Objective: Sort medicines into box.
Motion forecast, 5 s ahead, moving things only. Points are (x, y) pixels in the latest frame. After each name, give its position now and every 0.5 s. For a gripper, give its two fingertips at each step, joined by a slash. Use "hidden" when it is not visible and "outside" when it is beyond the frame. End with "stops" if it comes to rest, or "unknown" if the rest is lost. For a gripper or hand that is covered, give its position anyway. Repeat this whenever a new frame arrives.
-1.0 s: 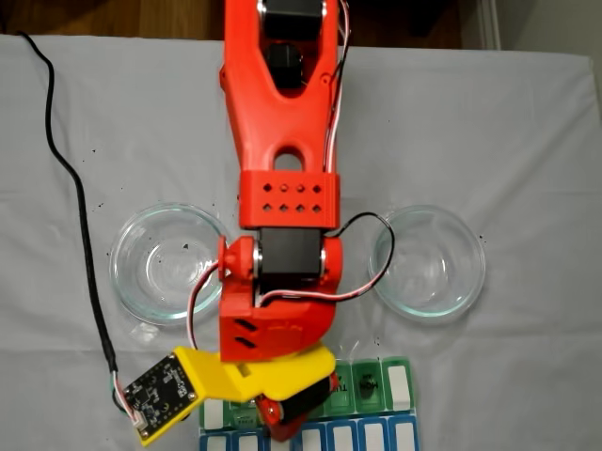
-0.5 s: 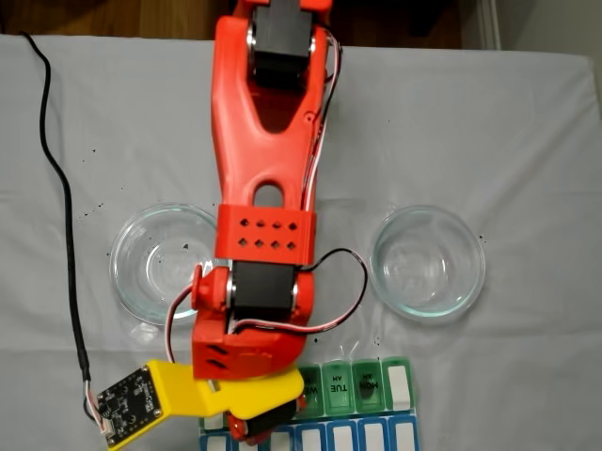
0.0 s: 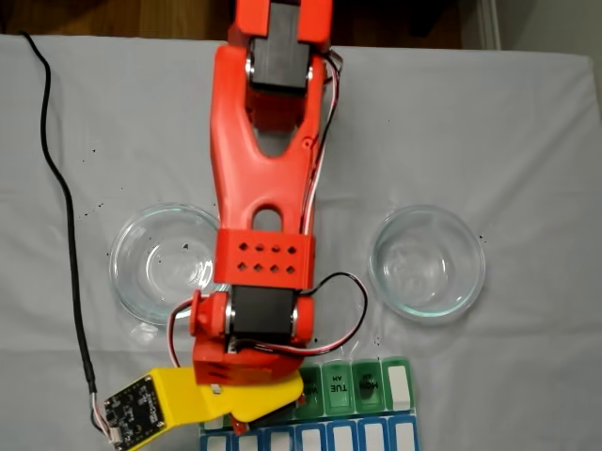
green pill compartment lid: (246, 412) (246, 407) (246, 402) (245, 397) stops
gripper: (249, 406)/(250, 406) (253, 395)/(253, 395) (253, 390)/(253, 390) (252, 387)/(252, 387) (246, 383)/(246, 383) (240, 382)/(240, 382) (289, 375)/(289, 375) (308, 242)/(308, 242) (285, 194)/(285, 194) stops

